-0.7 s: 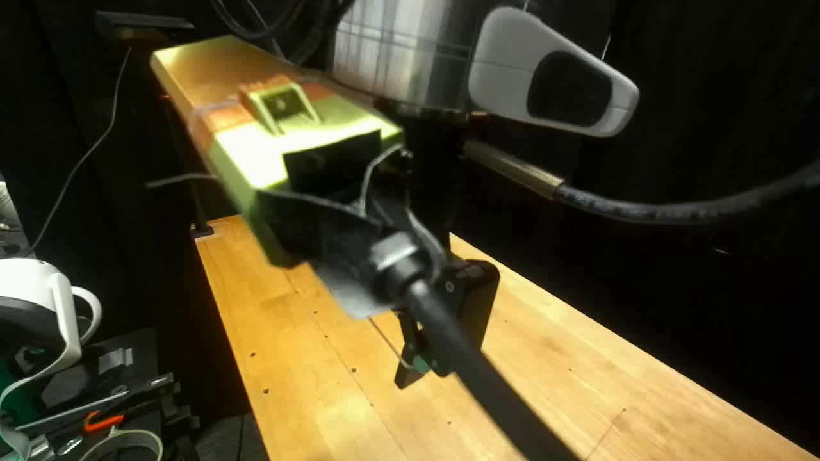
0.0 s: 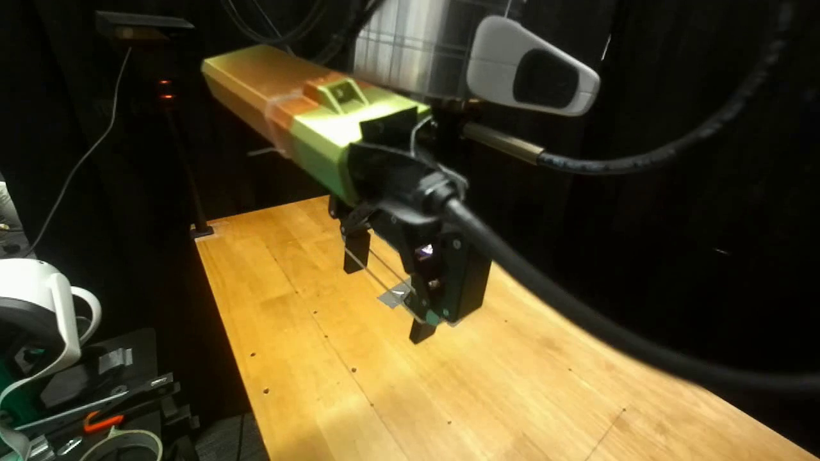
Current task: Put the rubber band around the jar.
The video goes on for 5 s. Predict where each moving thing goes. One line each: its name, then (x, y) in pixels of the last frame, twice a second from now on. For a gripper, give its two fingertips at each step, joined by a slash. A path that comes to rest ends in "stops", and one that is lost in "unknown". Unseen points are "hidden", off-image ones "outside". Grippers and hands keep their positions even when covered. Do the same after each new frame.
thin rubber band: (383, 282) (431, 241) (450, 224) (449, 224) (442, 234) (437, 244) (433, 248) (429, 255) (426, 265) (424, 271) (424, 272)
gripper: (418, 342)/(355, 277) (457, 263)/(405, 234) (478, 253)/(437, 229) (466, 245)/(432, 225) (459, 259)/(427, 239) (451, 267)/(417, 251) (450, 268)/(415, 253) (445, 275)/(410, 259) (440, 288)/(405, 270) (428, 287)/(410, 277) (423, 297)/(417, 293)

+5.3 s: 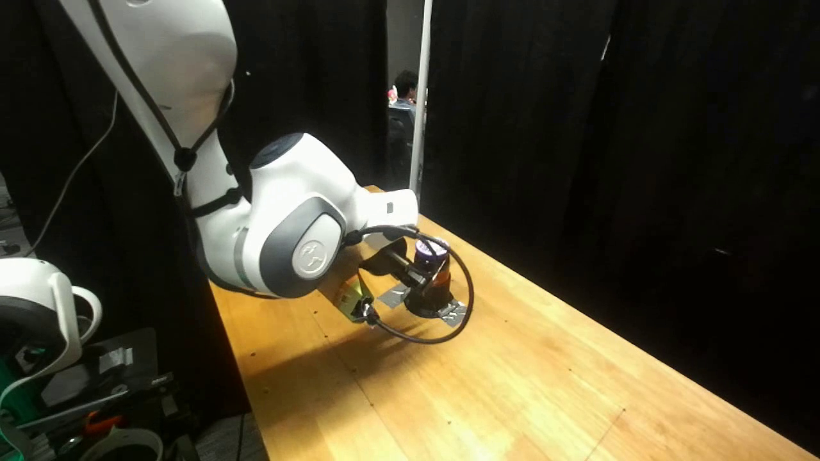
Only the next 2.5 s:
gripper: (426, 293)/(419, 288) (408, 287)/(402, 283) (402, 279)/(398, 275) (405, 243)/(401, 240) (435, 257)/(422, 249) (469, 252)/(434, 244)

